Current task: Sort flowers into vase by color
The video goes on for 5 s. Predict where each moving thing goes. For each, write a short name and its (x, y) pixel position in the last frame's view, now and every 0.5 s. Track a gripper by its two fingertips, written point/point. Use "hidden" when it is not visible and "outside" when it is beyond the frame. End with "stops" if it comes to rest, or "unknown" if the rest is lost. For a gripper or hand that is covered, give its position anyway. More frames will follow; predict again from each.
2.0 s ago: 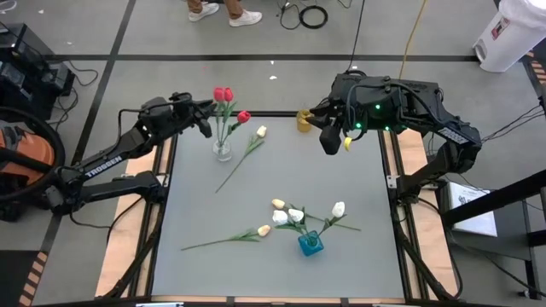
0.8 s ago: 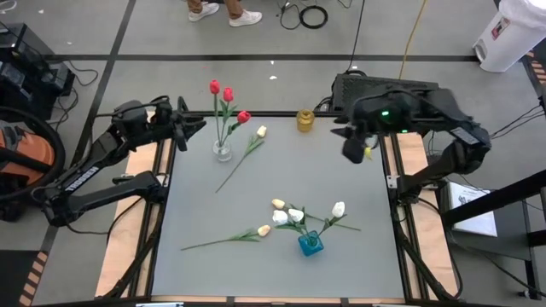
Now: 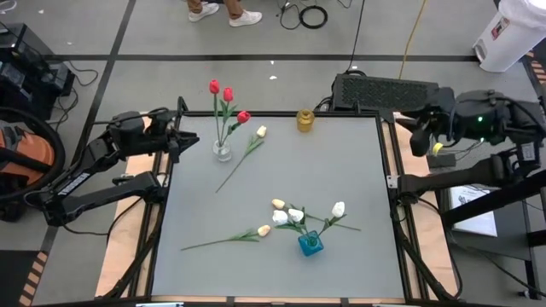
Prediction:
robot's right gripper: (393, 121)/(397, 114) (365, 146)/(368, 141) (340, 159)/(342, 155) (326, 167)/(328, 163) (319, 172)/(322, 168) (311, 188)/(313, 184) (308, 208)/(310, 204) (306, 211)/(308, 208) (302, 206)/(305, 202) (303, 208)/(307, 205) (303, 213)/(308, 208)

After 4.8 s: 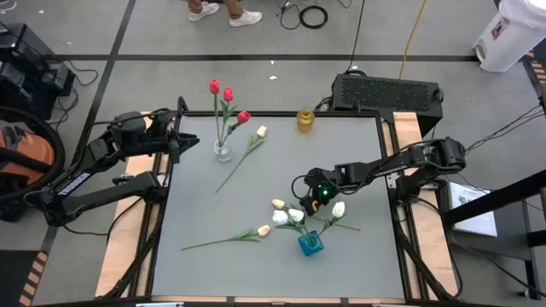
pale yellow tulip: (312, 216) (312, 216) (312, 216) (313, 217) (314, 217) (317, 217) (319, 202) (322, 177) (325, 147) (324, 101) (324, 78)
robot's right gripper: (303, 210)/(308, 206) (300, 213)/(304, 209) (300, 216)/(304, 211) (302, 218)/(304, 215) (304, 217)/(304, 217) (304, 217)/(304, 217) (313, 206)/(313, 206) (322, 184)/(322, 184) (320, 146)/(320, 146) (321, 101)/(321, 101) (321, 78)/(321, 78)

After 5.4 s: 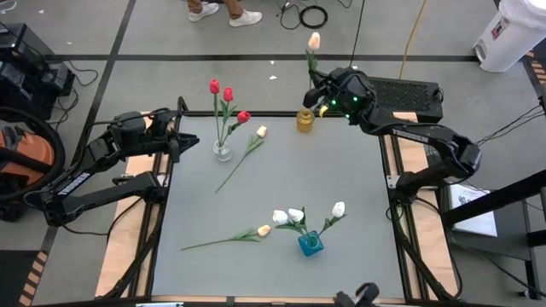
pale yellow tulip: (311, 72) (310, 69) (309, 70) (308, 71) (307, 73) (305, 75) (304, 81) (302, 87) (302, 89) (297, 90) (296, 89)
robot's right gripper: (310, 70)/(310, 70) (309, 67)/(309, 67) (308, 69)/(308, 69) (306, 70)/(306, 70) (306, 70)/(306, 70) (303, 73)/(303, 73) (302, 73)/(303, 73) (300, 78)/(304, 75) (299, 84)/(305, 80) (312, 85)/(319, 81) (327, 92)/(334, 86)

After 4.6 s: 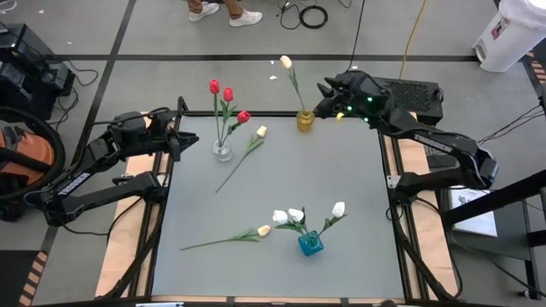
robot's left gripper: (197, 136)/(199, 139) (198, 139)/(200, 141) (209, 151)/(211, 154) (222, 161)/(226, 164) (228, 173)/(234, 175) (222, 179)/(228, 182) (221, 185)/(227, 188) (223, 177)/(229, 181) (224, 171)/(230, 174) (227, 175)/(233, 178) (227, 174)/(233, 177)
robot's right gripper: (316, 84)/(323, 80) (329, 95)/(334, 90) (328, 107)/(333, 101) (328, 112)/(333, 106) stops

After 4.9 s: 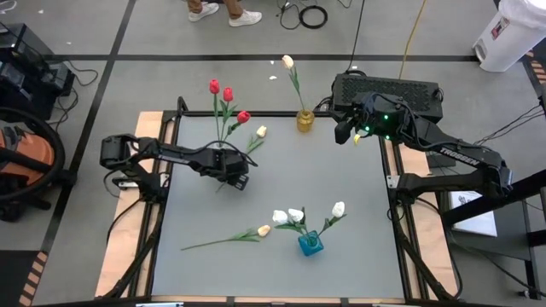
pale yellow tulip: (243, 157) (244, 157) (244, 158) (246, 160) (249, 162) (253, 165) (268, 159) (280, 153) (283, 144) (286, 136) (284, 140)
robot's left gripper: (228, 174)/(234, 177) (227, 175)/(233, 178) (228, 180)/(234, 183) (231, 183)/(232, 183) (231, 184)/(231, 184) (236, 186)/(236, 186) (244, 183)/(244, 183) (256, 174)/(256, 174) (261, 159)/(261, 159) (264, 147)/(264, 147) (265, 140)/(265, 140)

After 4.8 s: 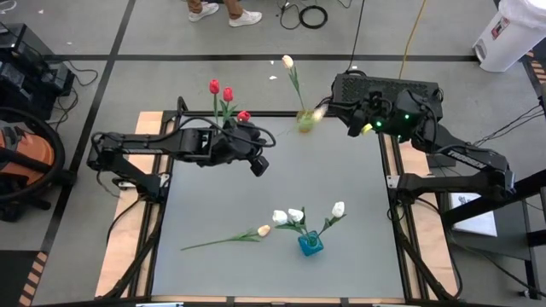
pale yellow tulip: (288, 131) (276, 153) (264, 175) stops
robot's left gripper: (265, 142)/(265, 142) (266, 141)/(266, 141) (267, 145)/(268, 146) (260, 151)/(262, 154) (252, 160)/(258, 167) (259, 169)/(265, 175) (262, 165)/(267, 171) stops
robot's right gripper: (328, 107)/(331, 104) (325, 114)/(328, 111) (325, 115)/(328, 111) (325, 116)/(328, 111) (325, 117)/(328, 112) (325, 124)/(328, 119) stops

